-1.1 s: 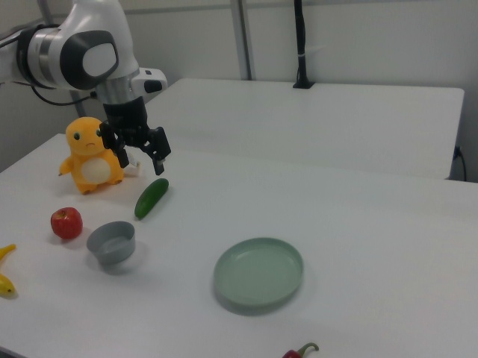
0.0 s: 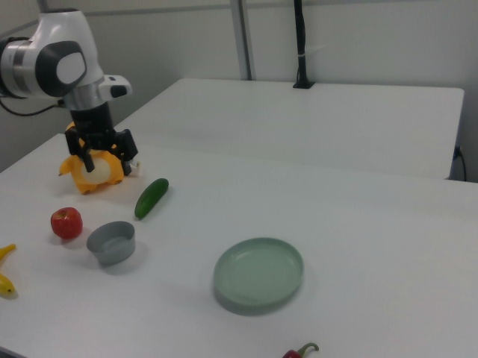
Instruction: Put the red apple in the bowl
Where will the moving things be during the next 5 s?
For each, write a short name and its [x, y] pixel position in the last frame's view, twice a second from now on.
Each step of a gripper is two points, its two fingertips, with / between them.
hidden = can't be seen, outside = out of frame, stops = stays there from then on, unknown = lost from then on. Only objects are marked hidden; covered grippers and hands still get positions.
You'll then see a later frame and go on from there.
red apple: [66, 223] [66, 223] [66, 223] [66, 223] [67, 224] [68, 218] [68, 207] [75, 200] [87, 207] [100, 221] [114, 235]
gripper: [128, 174]/[94, 171] [95, 184]/[65, 180] [76, 194]/[51, 186] [75, 210]/[52, 205] [78, 218]/[55, 213] [75, 223]/[57, 221] [77, 209]/[59, 207] [81, 195]/[64, 193] [97, 204]/[80, 201] [100, 214]/[84, 212] [104, 215]/[82, 211]

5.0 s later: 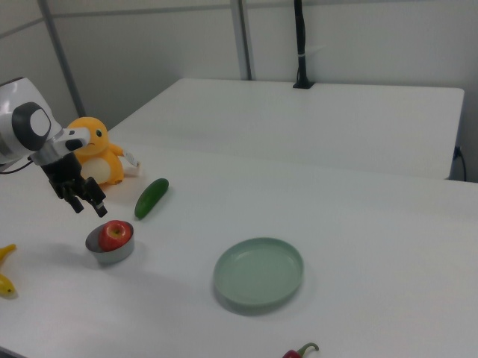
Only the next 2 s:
gripper: [104, 215]/[82, 211] [104, 214]/[82, 210] [106, 201]/[84, 200] [133, 174]/[108, 168] [145, 172]/[120, 162]

